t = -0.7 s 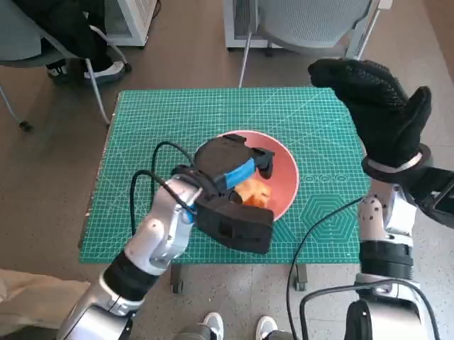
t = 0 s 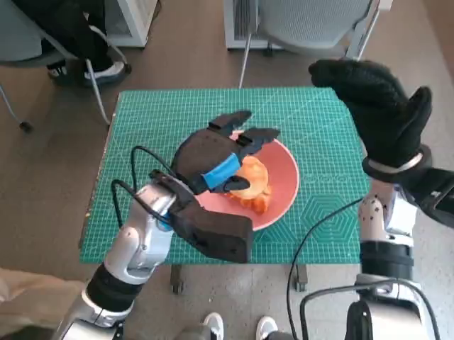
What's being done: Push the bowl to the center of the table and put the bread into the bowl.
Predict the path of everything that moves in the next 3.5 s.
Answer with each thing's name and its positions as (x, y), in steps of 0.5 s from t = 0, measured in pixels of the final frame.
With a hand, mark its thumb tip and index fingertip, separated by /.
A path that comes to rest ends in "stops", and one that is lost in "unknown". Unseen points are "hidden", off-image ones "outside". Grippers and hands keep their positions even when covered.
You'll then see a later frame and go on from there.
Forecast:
left robot hand: (249, 184)/(279, 132) (238, 170)/(260, 107) (227, 157)/(241, 83) (217, 142)/(224, 66) (208, 128)/(207, 49) (185, 110)/(172, 28) (172, 106)/(157, 22) (163, 106)/(148, 21)
right robot hand: (426, 87)/(310, 68) (425, 87)/(309, 68) (424, 86)/(309, 67) (425, 83)/(309, 64) (426, 79)/(309, 61) (426, 79)/(309, 61) (429, 76)/(310, 56) (429, 72)/(309, 52)

